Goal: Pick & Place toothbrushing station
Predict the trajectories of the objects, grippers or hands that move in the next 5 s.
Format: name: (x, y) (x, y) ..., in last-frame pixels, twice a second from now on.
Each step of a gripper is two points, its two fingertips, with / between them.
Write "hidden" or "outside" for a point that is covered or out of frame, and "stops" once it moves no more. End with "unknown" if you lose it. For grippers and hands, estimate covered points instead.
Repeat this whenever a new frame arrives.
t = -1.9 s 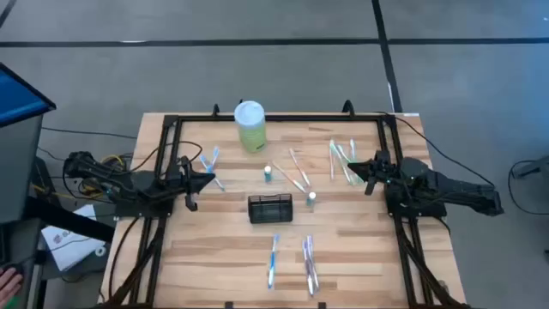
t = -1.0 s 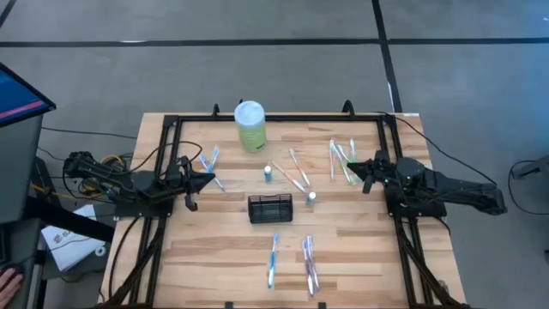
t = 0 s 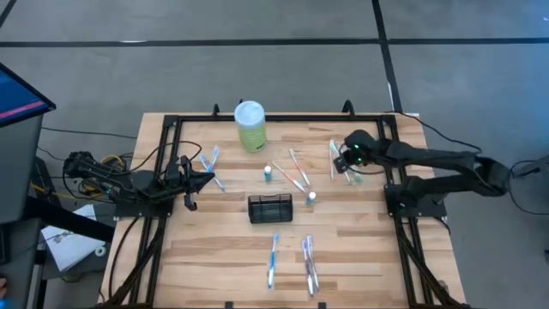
green and white toothbrush: (341, 162) (341, 162) (341, 162) (341, 162) (340, 162) (324, 155) (305, 147) (297, 156) (292, 169) (287, 181) (287, 186)
robot's right gripper: (341, 154)/(341, 154) (332, 154)/(336, 151) (334, 153)/(340, 149) (332, 153)/(335, 151) (332, 152)/(332, 152) (318, 139)/(318, 139) (301, 136)/(301, 136) (283, 154)/(283, 154) (277, 169)/(277, 169) (284, 171)/(284, 171) (278, 178)/(278, 178)

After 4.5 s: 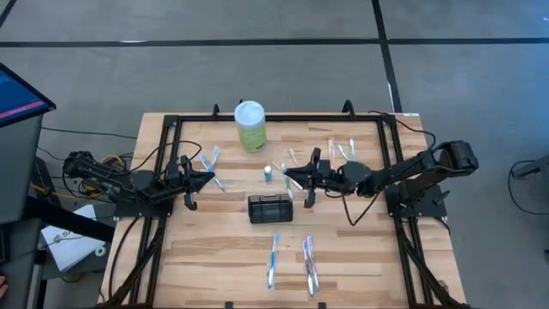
green and white toothbrush: (287, 181) (287, 186) (287, 190) (287, 194) (284, 195) stops
robot's right gripper: (284, 171)/(284, 171) (278, 178)/(278, 178) (278, 183)/(278, 183) (285, 182)/(285, 182) (280, 187)/(280, 187) (280, 188)/(280, 186) (280, 189)/(281, 184) (280, 190)/(283, 179) (297, 174)/(300, 168) (319, 161)/(324, 157) (326, 154)/(331, 151)

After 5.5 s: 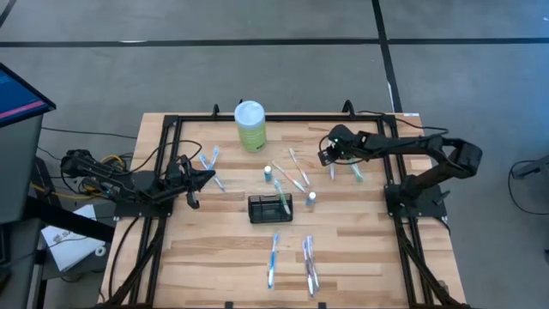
pink and white toothbrush: (332, 160) (332, 160) (331, 160) (331, 160) (334, 159) (336, 159) (333, 158) (318, 151) (301, 159) (297, 176) (289, 190)
robot's right gripper: (327, 152)/(333, 150) (328, 150)/(336, 147) (328, 149)/(335, 147) (326, 153)/(333, 150) (327, 152)/(333, 150) (330, 153)/(333, 152) (329, 152)/(329, 152) (315, 143)/(315, 143) (298, 154)/(298, 154) (293, 172)/(293, 172) (287, 182)/(287, 182)

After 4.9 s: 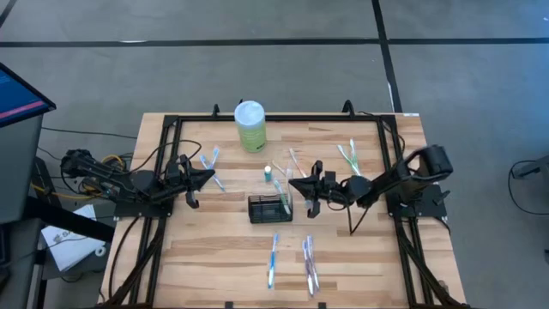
pink and white toothbrush: (290, 189) (286, 194) (285, 195) (284, 197) (280, 200) stops
robot's left gripper: (215, 172)/(215, 172) (215, 172)/(215, 172) (215, 172)/(215, 172) (215, 172)/(215, 172) (216, 172)/(216, 172) (216, 172)/(216, 172) (216, 169)/(216, 169) (214, 158)/(216, 160) (219, 154)/(222, 156) (215, 149)/(219, 151) (214, 155)/(218, 156)
robot's right gripper: (289, 180)/(289, 180) (285, 187)/(285, 187) (284, 190)/(284, 190) (284, 192)/(284, 192) (279, 197)/(279, 197) (279, 203)/(280, 200) (286, 203)/(288, 192) (289, 192)/(291, 184) (293, 179)/(296, 173) (294, 173)/(297, 167) (294, 173)/(297, 167)

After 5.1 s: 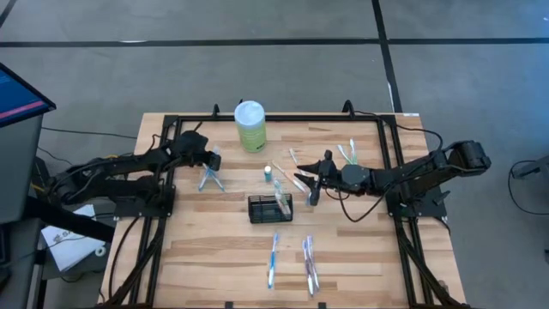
blue and white toothbrush: (208, 169) (208, 170) (208, 171) (208, 172) (217, 168) (226, 165) (240, 174) (248, 181) (252, 184) (256, 188) (257, 192)
robot's left gripper: (214, 154)/(218, 156) (212, 152)/(217, 154) (209, 156)/(214, 158) (212, 158)/(216, 159) (220, 147)/(220, 147) (234, 150)/(234, 150) (249, 165)/(249, 166) (255, 176)/(255, 176) (258, 178)/(258, 179) (263, 183)/(263, 183) (264, 186)/(264, 187)

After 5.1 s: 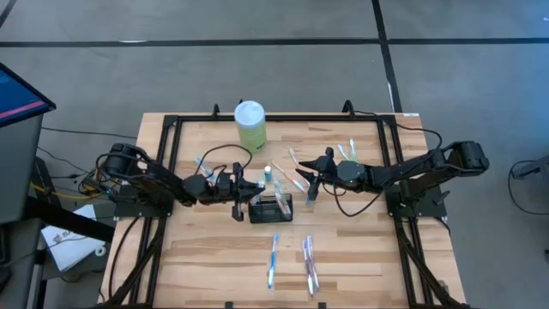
robot's left gripper: (265, 186)/(265, 187) (265, 187)/(265, 188) (266, 189)/(266, 190) (265, 188)/(266, 189) (264, 184)/(265, 188) (260, 174)/(263, 183) (244, 158)/(249, 165) (236, 155)/(241, 159) (224, 157)/(230, 157) (220, 153)/(226, 153) (205, 158)/(212, 157)

